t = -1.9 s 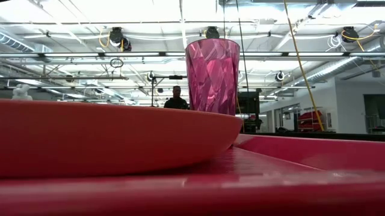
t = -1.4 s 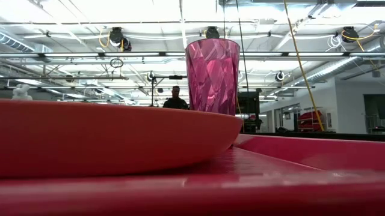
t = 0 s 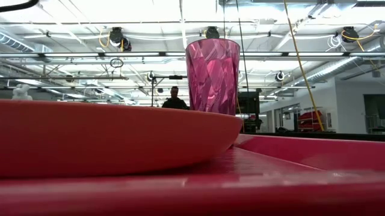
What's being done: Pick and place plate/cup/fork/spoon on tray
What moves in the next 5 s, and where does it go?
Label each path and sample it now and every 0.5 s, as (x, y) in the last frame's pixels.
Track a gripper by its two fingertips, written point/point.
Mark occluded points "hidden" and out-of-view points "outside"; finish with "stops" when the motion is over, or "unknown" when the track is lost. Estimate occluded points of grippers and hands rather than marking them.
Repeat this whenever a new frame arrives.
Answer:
robot's left gripper: outside outside (63, 61)/(65, 56) outside outside (104, 4)/(103, 3) (103, 43)/(103, 42) (109, 47)/(109, 47) stops
robot's right gripper: outside outside outside outside outside outside (305, 21)/(305, 21) (299, 33)/(299, 33) (295, 49)/(295, 49) (298, 55)/(298, 55) (305, 50)/(305, 50)

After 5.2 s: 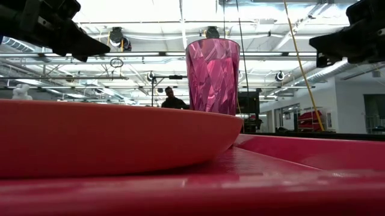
robot's left gripper: (110, 48)/(110, 48) (111, 44)/(111, 43) (108, 45)/(107, 44) (102, 63)/(101, 63) (98, 54)/(97, 53) (94, 58)/(93, 57) (89, 51)/(88, 50) stops

